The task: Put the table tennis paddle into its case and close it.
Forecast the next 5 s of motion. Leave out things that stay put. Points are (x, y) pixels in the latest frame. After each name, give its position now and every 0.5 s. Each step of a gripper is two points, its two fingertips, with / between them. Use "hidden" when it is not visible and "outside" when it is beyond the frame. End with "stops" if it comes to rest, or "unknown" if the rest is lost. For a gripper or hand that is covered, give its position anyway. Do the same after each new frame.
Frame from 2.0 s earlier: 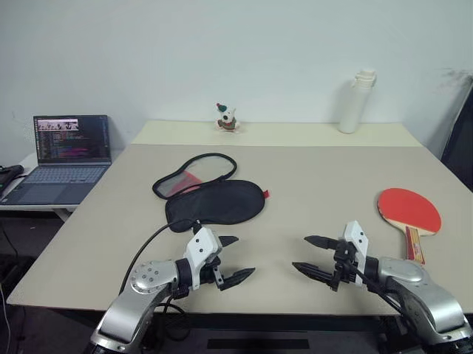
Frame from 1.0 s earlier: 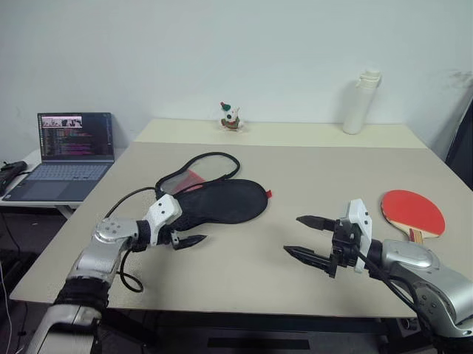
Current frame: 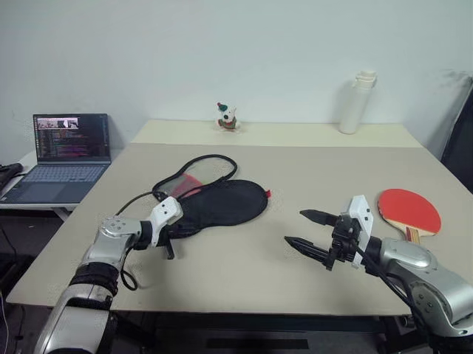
red table tennis paddle: (409, 218) (409, 218) (409, 218) (409, 218) (409, 218) (405, 217) (403, 216) stops
red and black paddle case: (209, 195) (253, 204) (259, 207) (258, 208) (258, 208) (256, 207) (255, 206) (278, 215) (291, 215) stops
green plush zipper pull: hidden (238, 191) (237, 191) (237, 191) (236, 191) (234, 191) (232, 191) (243, 194) (251, 195) stops
left gripper: (198, 229)/(196, 223) (260, 238)/(256, 232) (272, 240)/(261, 227) (238, 233)/(228, 218) (219, 229)/(209, 212) (222, 229)/(213, 212) (227, 229)/(218, 211) (235, 233)/(226, 215) (242, 238)/(233, 219) (245, 240)/(236, 220) (248, 237)/(241, 215)
right gripper: (284, 237)/(299, 212) (300, 233)/(316, 210) (305, 233)/(323, 214) (279, 242)/(298, 230) (264, 248)/(282, 241) (265, 239)/(275, 234) (265, 232)/(270, 228) (313, 234)/(316, 230) (335, 227)/(338, 223) (344, 221)/(350, 217) (357, 215)/(381, 211)

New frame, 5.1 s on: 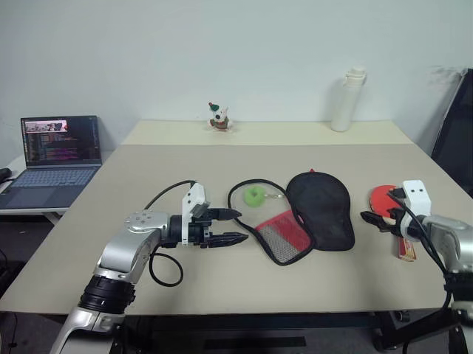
red table tennis paddle: (400, 215) (398, 214) (394, 213) (384, 202) (350, 174) (312, 194) (314, 197) (315, 198) (317, 199) (323, 200) (322, 200)
red and black paddle case: (295, 217) (293, 217) (291, 216) (289, 216) (289, 216) (291, 216) (289, 215) (290, 215) (291, 215) (306, 209) (315, 206)
left gripper: (249, 236)/(242, 214) (264, 227)/(260, 203) (261, 228)/(257, 204) (258, 230)/(253, 206) (248, 234)/(242, 211) (249, 235)/(243, 212) (245, 235)/(239, 214) (233, 233)/(227, 220) (231, 225)/(229, 221) (269, 200)/(267, 197) (289, 187)/(287, 183)
right gripper: (360, 214)/(387, 210) (383, 224)/(404, 220) (383, 229)/(401, 225) (381, 222)/(393, 218) (353, 200)/(364, 196) (319, 222)/(330, 219) (317, 223)/(331, 218) (311, 220)/(331, 209) (306, 221)/(329, 203) (323, 228)/(344, 208) (340, 220)/(363, 205)

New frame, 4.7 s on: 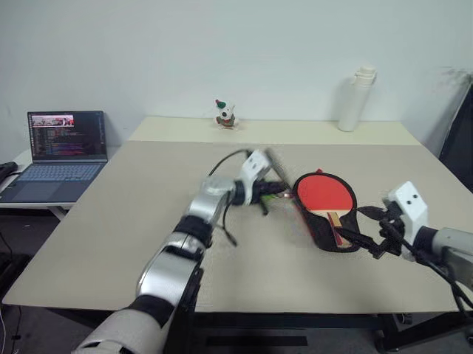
red table tennis paddle: (327, 201) (319, 199) (316, 199) (316, 199) (308, 201) (292, 213) (277, 233) (278, 239) (278, 238) (281, 235) (282, 235)
red and black paddle case: (314, 205) (315, 206) (318, 207) (318, 208) (311, 208) (293, 223) (278, 245) (279, 251) (280, 250) (284, 248) (285, 247)
green plush zipper pull: (263, 194) (255, 195) (252, 195) (253, 196) (250, 196) (242, 200) (234, 207) stops
left gripper: (288, 188)/(287, 184) (289, 186)/(288, 183) (275, 190)/(273, 187) (251, 200)/(249, 198) (245, 216)/(243, 214) (242, 246)/(240, 243) (244, 265)/(243, 262) (245, 266)/(243, 263) (233, 219)/(231, 216) (229, 204)/(227, 201) (227, 205)/(225, 202)
right gripper: (334, 229)/(356, 209) (344, 214)/(368, 202) (344, 209)/(368, 202) (332, 214)/(348, 209) (322, 217)/(328, 214) (303, 235)/(307, 231) (287, 258)/(292, 254) (288, 264)/(293, 260) (289, 263)/(304, 253) (303, 257)/(320, 243) (308, 258)/(321, 247)

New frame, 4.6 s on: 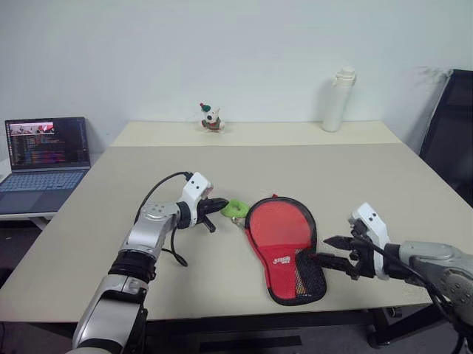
left gripper: (229, 203)/(227, 200) (227, 206)/(225, 203) (224, 208)/(223, 206) (223, 210)/(222, 207) (223, 210)/(222, 208) (223, 211)/(222, 208) (240, 207)/(228, 196) (246, 212)/(229, 198) (243, 211)/(235, 205) (251, 204)/(246, 200) (262, 196)/(258, 193)
right gripper: (306, 256)/(323, 240) (309, 259)/(321, 248) (312, 262)/(318, 256) (311, 265)/(318, 259) (310, 258)/(321, 247) (309, 251)/(325, 235) (266, 225)/(286, 212) (259, 226)/(280, 213) (252, 233)/(272, 222) (250, 243)/(271, 230) (251, 253)/(273, 238)

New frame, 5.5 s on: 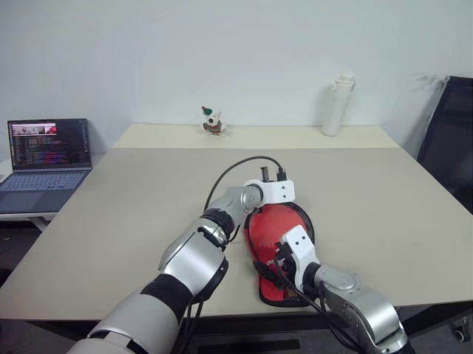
green plush zipper pull: hidden (281, 187) (279, 187) (276, 189) (274, 189) stops
left gripper: (278, 192)/(275, 189) (287, 193)/(285, 189) (291, 196)/(284, 181) (292, 191)/(278, 176) (289, 210)/(276, 190) (285, 228)/(274, 205) (283, 239)/(273, 213) (284, 237)/(271, 211) stops
right gripper: (253, 262)/(275, 245) (253, 265)/(276, 248) (251, 266)/(275, 249) (254, 265)/(276, 249) (269, 255)/(290, 239) (284, 245)/(304, 230) (295, 220)/(312, 208) (273, 192)/(290, 186) (267, 190)/(279, 186) (266, 192)/(275, 188) (265, 195)/(272, 190)

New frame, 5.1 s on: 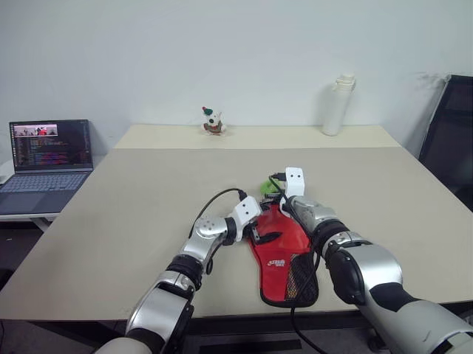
red table tennis paddle: (282, 237) (283, 238) (284, 239) (285, 239) (288, 241) (289, 242) (292, 244) (295, 245) stops
red and black paddle case: (285, 251) (285, 252) (285, 252) (286, 252) (289, 253) (291, 255) (293, 257) (296, 259) stops
green plush zipper pull: (271, 187) (287, 187) (305, 188) (333, 206) (353, 241) (346, 277) (352, 283) (356, 287) (357, 290) (353, 293) (347, 308)
left gripper: (283, 233)/(271, 208) (283, 231)/(270, 207) (283, 232)/(270, 208) (284, 233)/(271, 208) (286, 233)/(273, 210) (288, 235)/(275, 211) (290, 236)/(278, 212) (295, 243)/(285, 217) (300, 256)/(296, 229) (306, 263)/(302, 234) (305, 262)/(301, 233)
right gripper: (265, 195)/(271, 190) (282, 195)/(288, 190) (302, 196)/(308, 191) (329, 216)/(336, 211) (350, 255)/(356, 250) (343, 297)/(356, 294) (341, 305)/(361, 298) (334, 295)/(350, 280) (339, 306)/(354, 289) (342, 305)/(351, 294) (344, 318)/(350, 310)

